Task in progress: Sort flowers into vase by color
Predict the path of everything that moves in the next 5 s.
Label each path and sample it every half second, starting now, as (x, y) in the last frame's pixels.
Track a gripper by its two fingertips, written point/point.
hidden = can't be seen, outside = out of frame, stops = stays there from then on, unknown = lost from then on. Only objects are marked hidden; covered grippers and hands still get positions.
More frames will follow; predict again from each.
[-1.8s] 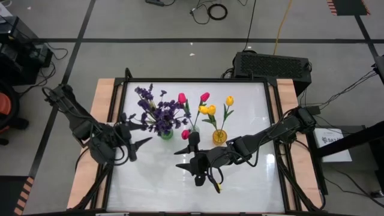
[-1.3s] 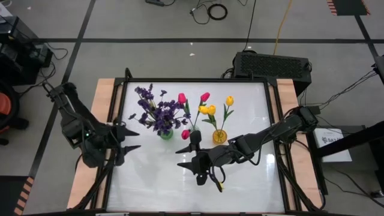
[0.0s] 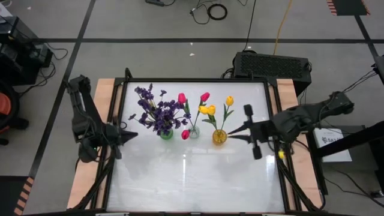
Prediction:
robot's left gripper: (138, 134)/(138, 134) (148, 139)/(148, 139) (155, 136)/(155, 136) (155, 136)/(155, 136) (153, 133)/(153, 133) (154, 129)/(154, 129) (153, 126)/(153, 126) (152, 126)/(152, 126) (152, 123)/(152, 123) (152, 125)/(152, 125) (151, 126)/(151, 126)
robot's right gripper: (227, 137)/(226, 135) (239, 138)/(239, 138) (235, 139)/(235, 139) (235, 139)/(235, 139) (237, 141)/(237, 141) (240, 142)/(240, 142) (242, 140)/(242, 140) (241, 131)/(241, 131) (241, 127)/(241, 127) stops

